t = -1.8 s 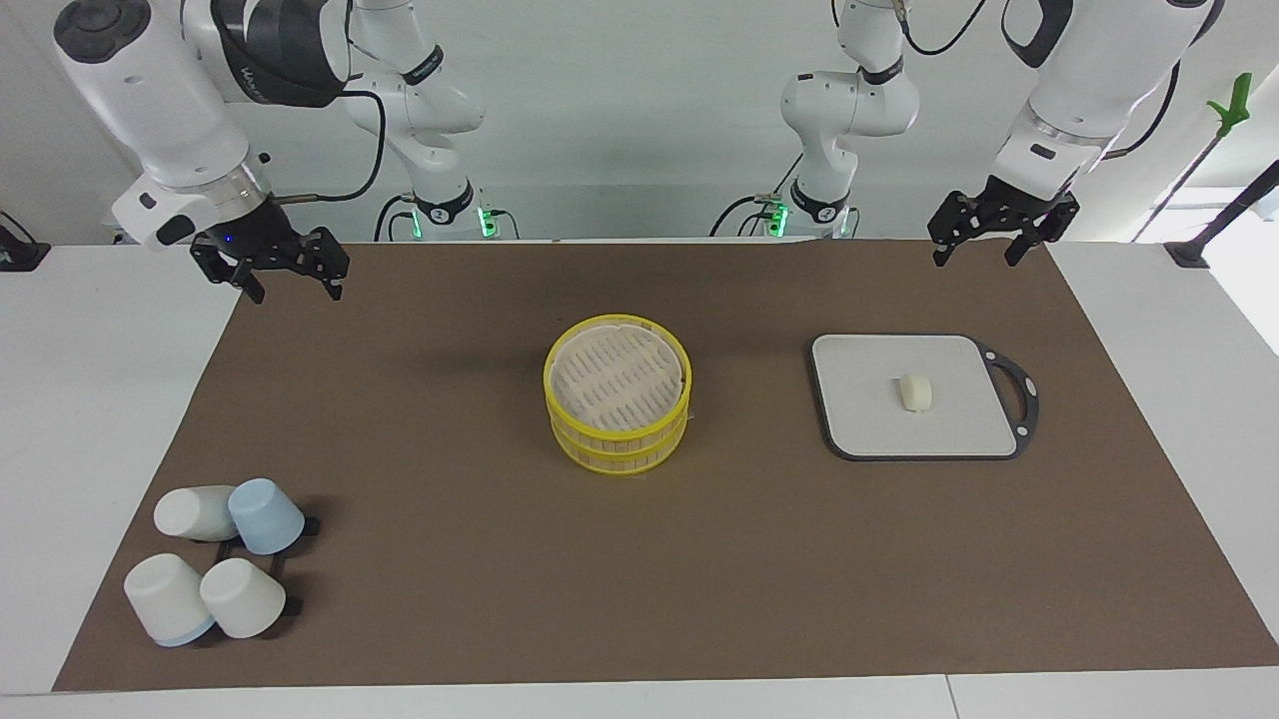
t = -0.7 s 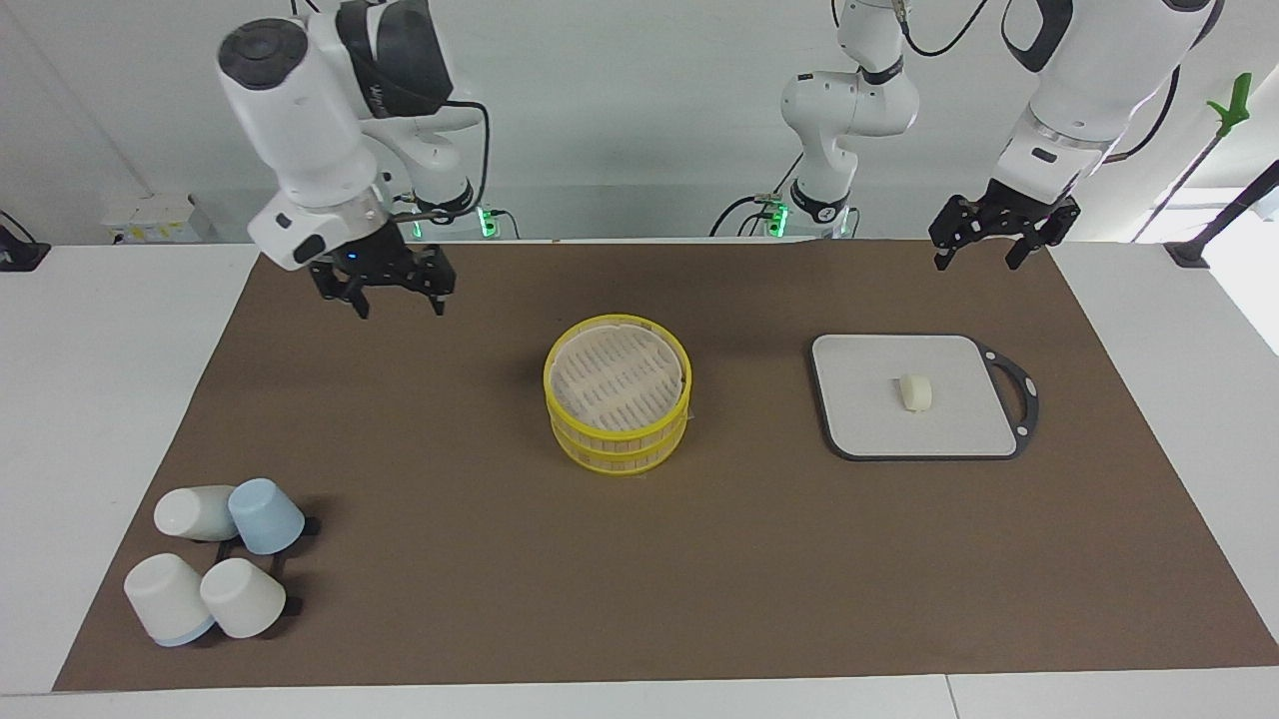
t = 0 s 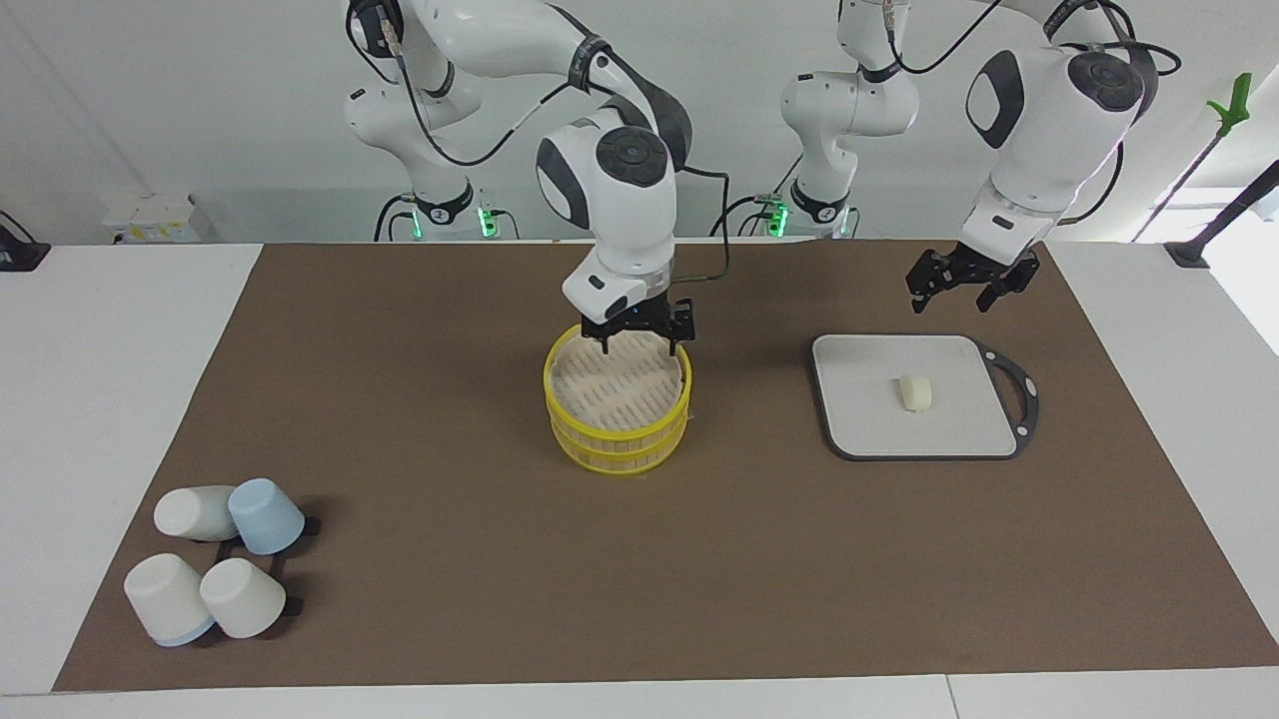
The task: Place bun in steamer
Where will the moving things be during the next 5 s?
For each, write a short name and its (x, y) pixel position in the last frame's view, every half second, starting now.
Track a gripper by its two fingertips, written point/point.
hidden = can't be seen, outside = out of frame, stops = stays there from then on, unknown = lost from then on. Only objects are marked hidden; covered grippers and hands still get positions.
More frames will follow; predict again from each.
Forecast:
yellow-rimmed steamer lid: (618, 382) (618, 382) (618, 382) (616, 382) (616, 382) (533, 415) (382, 448) (343, 455) stops
small white bun: (915, 393) (915, 393) (915, 393) (915, 393) (915, 393) (910, 395) (888, 399) (744, 391) (659, 399) (633, 409) (633, 409)
robot's left gripper: (920, 311)/(980, 309) (904, 348)/(960, 348) (892, 377)/(945, 377) (888, 383)/(940, 383) (885, 386)/(936, 386) (894, 393)/(918, 393) (885, 396)/(894, 395) (731, 396)/(742, 394) (616, 397)/(630, 396) (612, 410)/(643, 407) (608, 403)/(660, 395)
robot's right gripper: (611, 352)/(671, 354) (648, 371)/(706, 374) (649, 374)/(706, 377) (661, 380)/(692, 381) (684, 381)/(689, 381) (619, 408)/(624, 408) (458, 435)/(464, 435) (431, 438)/(437, 438) stops

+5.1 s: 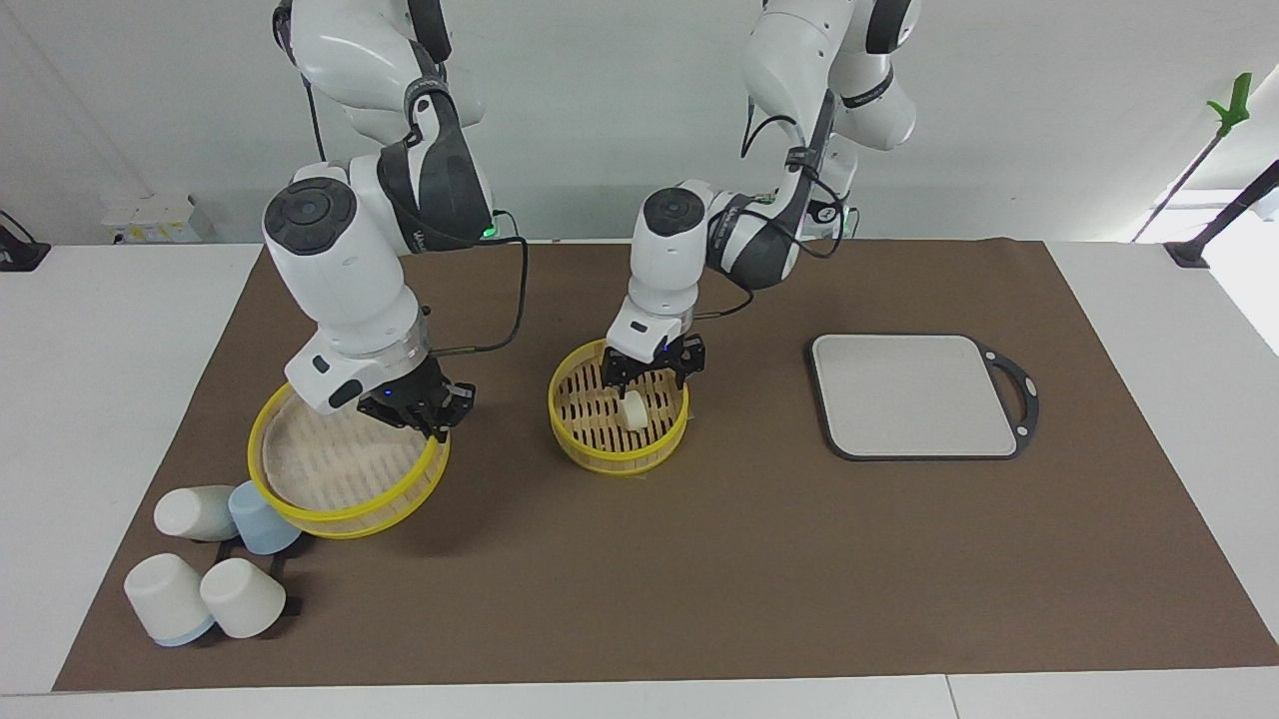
yellow-rimmed steamer lid: (348, 453) (384, 443) (517, 397) (603, 380) (608, 381) stops
robot's left gripper: (624, 397)/(677, 388) (718, 359)/(774, 346) (853, 333)/(912, 325) (906, 307)/(970, 299) (925, 287)/(989, 279) (940, 281)/(1003, 272) (941, 264)/(1007, 260) stops
robot's right gripper: (435, 438)/(441, 438) (471, 430)/(477, 430) (602, 388)/(607, 388) (683, 379)/(689, 379) (681, 384)/(687, 384) (683, 379)/(689, 379) (689, 383)/(694, 383) (689, 383)/(694, 383) (679, 384)/(698, 384) (631, 379)/(692, 381) (425, 407)/(495, 404)

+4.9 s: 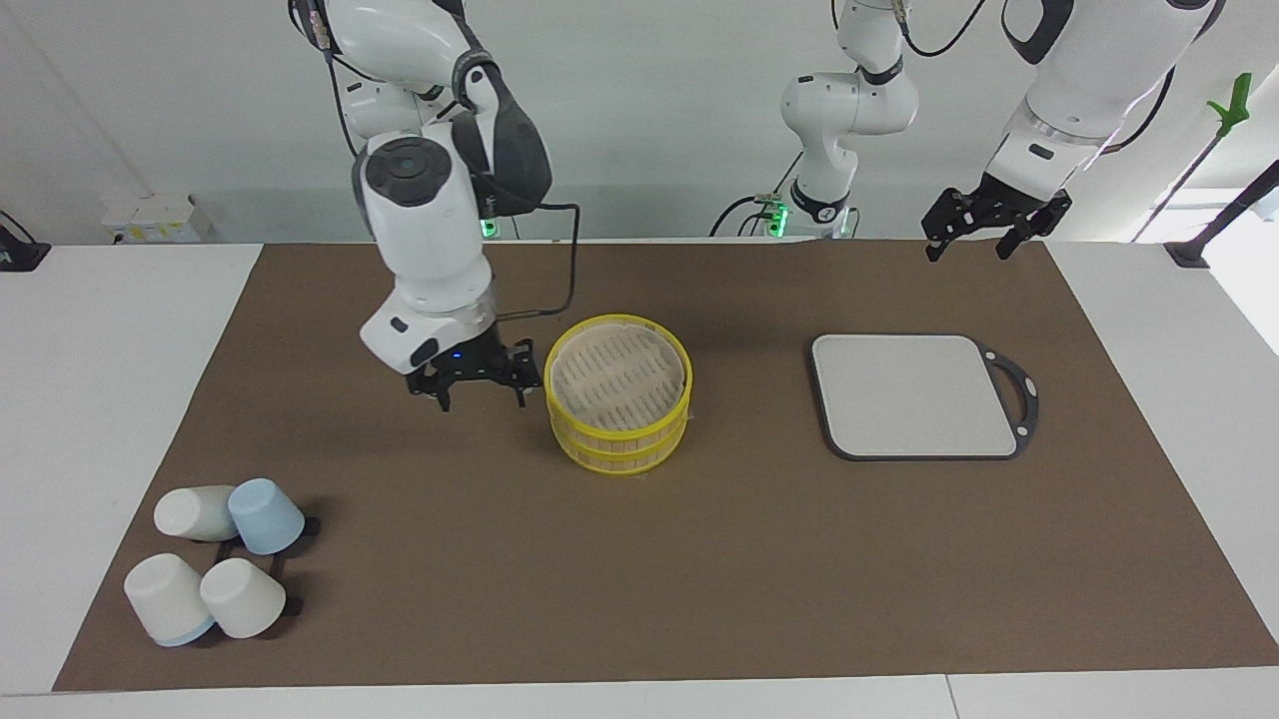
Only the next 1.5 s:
robot's right gripper: (453, 406)/(522, 403) (339, 367)/(412, 367) (281, 328)/(351, 326) (258, 316)/(328, 316)

